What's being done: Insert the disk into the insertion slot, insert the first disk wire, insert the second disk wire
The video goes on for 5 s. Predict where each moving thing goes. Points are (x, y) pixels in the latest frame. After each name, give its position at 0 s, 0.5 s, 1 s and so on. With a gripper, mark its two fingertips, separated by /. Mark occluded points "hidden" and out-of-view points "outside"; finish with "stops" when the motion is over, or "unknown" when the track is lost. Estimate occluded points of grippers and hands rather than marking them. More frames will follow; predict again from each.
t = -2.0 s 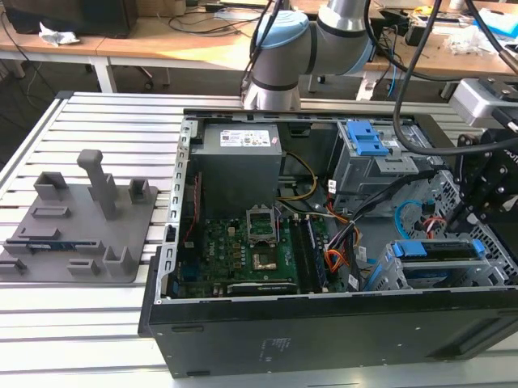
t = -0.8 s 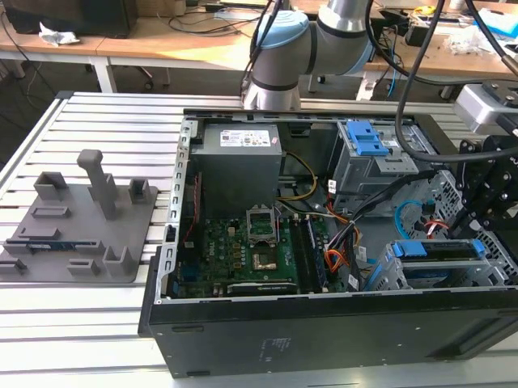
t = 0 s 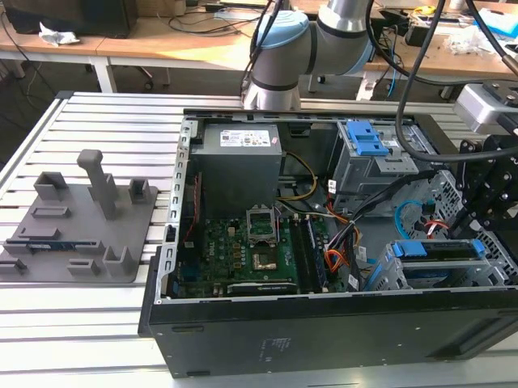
gripper: (457, 228)/(460, 232) (457, 228)/(460, 232) (457, 229)/(460, 233) (458, 230)/(460, 235) (457, 231)/(460, 236) (456, 233)/(459, 237) (455, 234)/(458, 238) (453, 237)/(455, 242) (456, 221)/(470, 242) (460, 200)/(479, 228) (459, 197)/(478, 225)

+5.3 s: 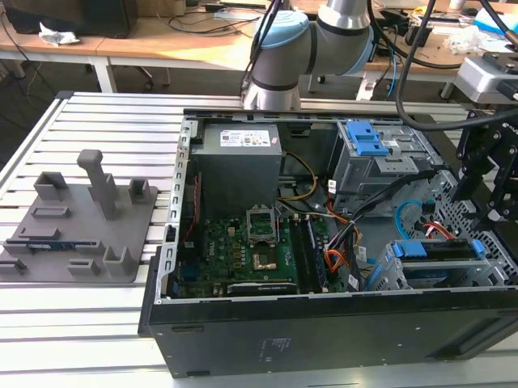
gripper: (459, 197)/(478, 225) (458, 197)/(477, 224) (458, 196)/(477, 223) (458, 196)/(477, 223) (458, 198)/(478, 224) (450, 192)/(470, 215) (443, 193)/(462, 213) (436, 196)/(452, 211) (421, 196)/(436, 211) (423, 198)/(435, 210) (423, 200)/(432, 208)

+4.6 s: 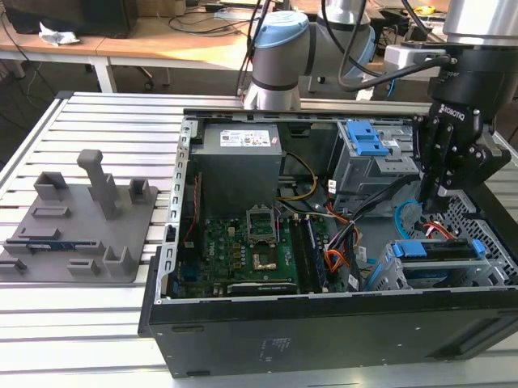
gripper: (423, 198)/(435, 210) (423, 200)/(433, 209) (424, 201)/(434, 209) (424, 201)/(433, 210) (425, 204)/(430, 209) (425, 205)/(430, 210) (426, 207)/(428, 209) (427, 206)/(429, 209) (435, 205)/(438, 208) stops

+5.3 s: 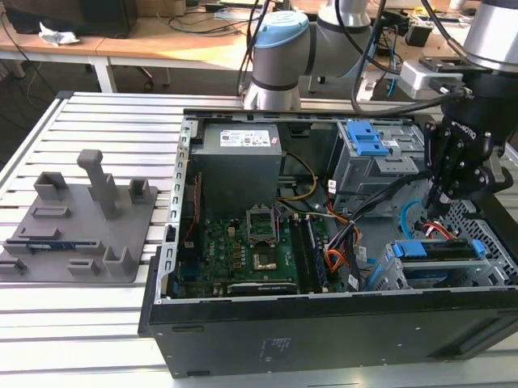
gripper: (432, 207)/(434, 211) (434, 212)/(437, 215) (434, 211)/(436, 215) (434, 211)/(436, 215) (435, 212)/(437, 216) (437, 214)/(439, 217) (439, 218)/(441, 222) (439, 218)/(441, 222) (440, 219)/(442, 223) (441, 224)/(443, 228) (442, 227)/(444, 232)

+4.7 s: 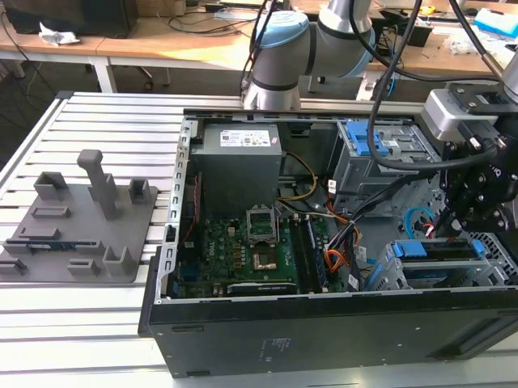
gripper: (442, 226)/(444, 230) (442, 228)/(445, 232) (443, 229)/(445, 233) (443, 230)/(445, 235) (443, 232)/(445, 236) (442, 232)/(444, 237) (442, 233)/(444, 238) (441, 235)/(443, 239) (441, 238)/(443, 243) (438, 235)/(445, 248) (440, 222)/(454, 249)

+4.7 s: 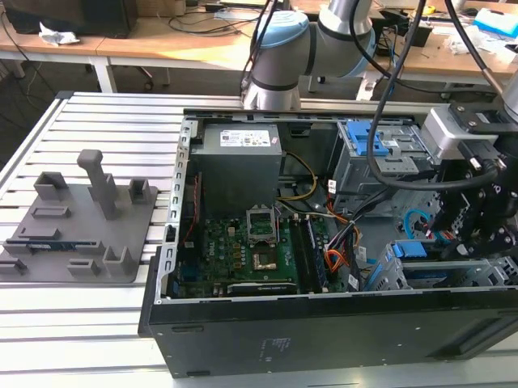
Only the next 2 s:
gripper: (438, 232)/(447, 250) (445, 211)/(461, 242) (458, 199)/(471, 219) (468, 203)/(469, 203) (468, 203)/(469, 203)

